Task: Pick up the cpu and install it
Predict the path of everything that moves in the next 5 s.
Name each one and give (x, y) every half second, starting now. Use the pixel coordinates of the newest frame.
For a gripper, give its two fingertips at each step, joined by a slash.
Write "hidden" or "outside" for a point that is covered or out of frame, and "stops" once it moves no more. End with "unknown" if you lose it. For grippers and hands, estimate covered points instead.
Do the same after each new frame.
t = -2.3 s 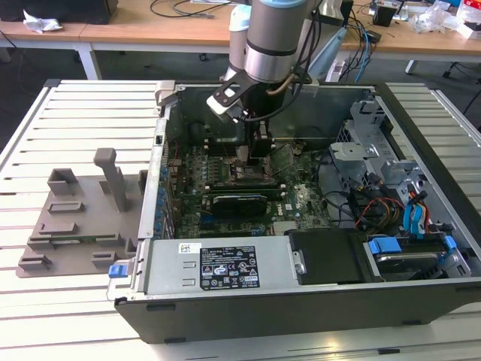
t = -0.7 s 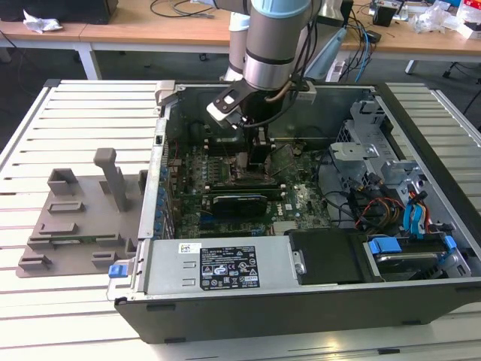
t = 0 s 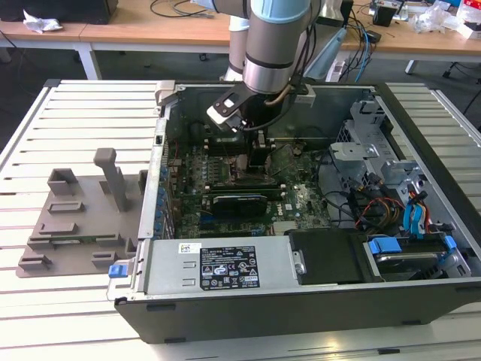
gripper: (251, 172)/(248, 157) (250, 174)/(247, 159) (250, 176)/(247, 161) (250, 178)/(247, 163) (250, 180)/(248, 165) (251, 180)/(248, 165) (251, 180)/(248, 165) (251, 181)/(248, 163) (251, 179)/(248, 162) (250, 168)/(250, 163) (250, 163)/(250, 162)

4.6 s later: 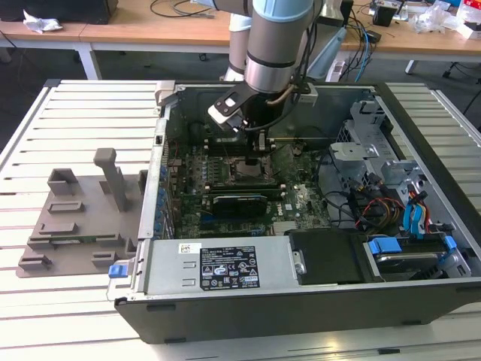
gripper: (250, 167)/(250, 163) (250, 161)/(250, 161) (251, 157)/(251, 157) (251, 154)/(251, 154) (252, 149)/(252, 149) (252, 145)/(252, 144) (253, 135)/(253, 135) (254, 132)/(254, 132) (254, 132)/(254, 132) (260, 132)/(260, 132) (271, 132)/(271, 132)

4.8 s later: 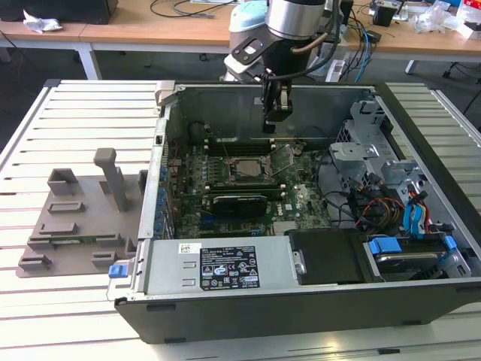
gripper: (267, 132)/(267, 132) (275, 132)/(274, 132) (279, 133)/(279, 133) (284, 137)/(284, 137) (295, 139)/(294, 139) (301, 141)/(301, 141) (304, 143)/(304, 143) (304, 150)/(304, 150) (302, 149)/(302, 149) (302, 152)/(302, 152) (298, 156)/(298, 156)

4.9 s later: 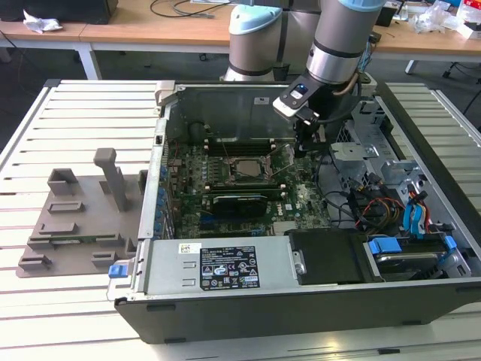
metal CPU socket retention frame: (280, 159) (279, 159) (278, 158) (277, 158) (275, 156) (272, 155) (269, 155) (264, 156) (252, 164) stops
gripper: (299, 156)/(299, 156) (296, 156)/(296, 156) (294, 156)/(293, 156) (290, 156)/(290, 156) (287, 156)/(287, 156) (282, 156)/(282, 156) (280, 157)/(279, 156) (276, 157)/(276, 156) (271, 157)/(271, 156) (269, 157)/(269, 157) (264, 159)/(264, 159)

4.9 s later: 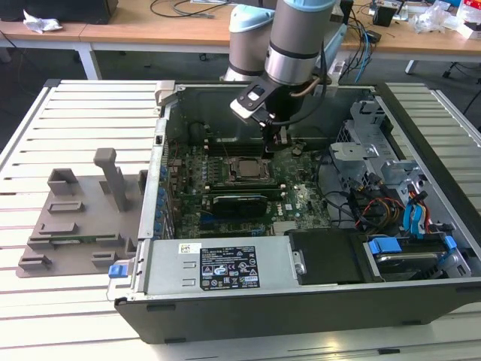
gripper: (265, 158)/(265, 158) (256, 160)/(256, 160) (253, 161)/(253, 160) (250, 162)/(250, 162) (246, 164)/(246, 164) (242, 166)/(242, 166) (239, 169)/(239, 168) (243, 169)/(243, 169) (248, 167)/(248, 167) (249, 162)/(249, 162) (250, 159)/(250, 159)

